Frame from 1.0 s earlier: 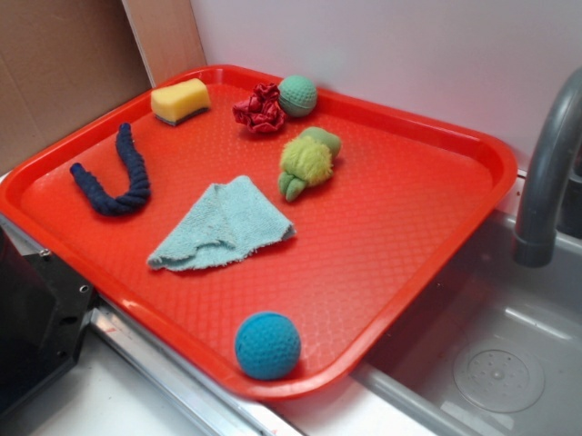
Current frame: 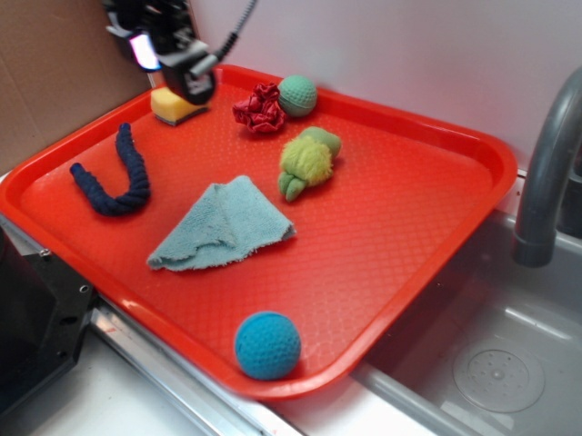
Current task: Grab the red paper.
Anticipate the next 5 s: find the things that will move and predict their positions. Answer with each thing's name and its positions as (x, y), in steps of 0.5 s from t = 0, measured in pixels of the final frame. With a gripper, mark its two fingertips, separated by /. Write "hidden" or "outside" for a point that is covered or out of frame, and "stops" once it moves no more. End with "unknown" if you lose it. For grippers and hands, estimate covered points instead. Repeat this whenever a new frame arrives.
crumpled red paper: (260, 109) (260, 109) (258, 108) (258, 110) (249, 117) (231, 125) (221, 131) (225, 134) stops
robot's right gripper: (163, 71)/(202, 94) (225, 102)/(260, 131) (259, 82)/(295, 111) (272, 90)/(308, 118) (254, 112)/(288, 141) (244, 119)/(271, 141) (191, 53)/(206, 58) outside (187, 69)/(216, 93) (220, 109)/(248, 138) (236, 134)/(263, 164)

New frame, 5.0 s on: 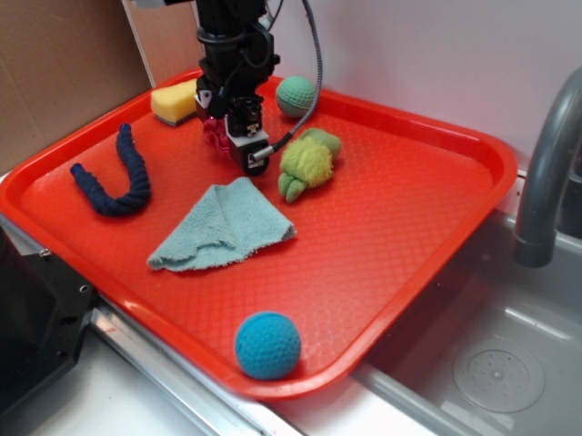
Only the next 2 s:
crumpled red paper: (229, 135) (237, 135) (238, 135) (193, 82) (129, 0)
robot's right gripper: (236, 134)/(263, 164) (250, 134)/(276, 159) (249, 133)/(274, 156) (214, 89)/(238, 105) outside/(168, 1)

